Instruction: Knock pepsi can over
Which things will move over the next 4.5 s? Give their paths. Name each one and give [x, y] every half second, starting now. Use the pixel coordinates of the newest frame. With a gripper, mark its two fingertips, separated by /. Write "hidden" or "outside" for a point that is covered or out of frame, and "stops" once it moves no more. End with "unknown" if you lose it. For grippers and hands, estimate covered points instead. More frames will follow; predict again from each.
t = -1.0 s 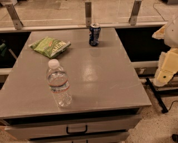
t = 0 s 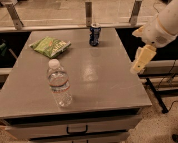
blue pepsi can: [95, 35] [95, 35] [95, 35] [95, 35] [95, 35] [95, 35] [94, 34] [85, 38] [73, 47] [72, 48]
robot gripper: [133, 71]/[133, 34] [118, 63]/[121, 30] [111, 58]/[116, 28] [105, 55]/[113, 28] [99, 52]/[109, 27] [94, 49]/[105, 26] [87, 45]/[97, 23] [81, 46]/[88, 23] [80, 50]/[84, 28] [86, 50]/[93, 27]

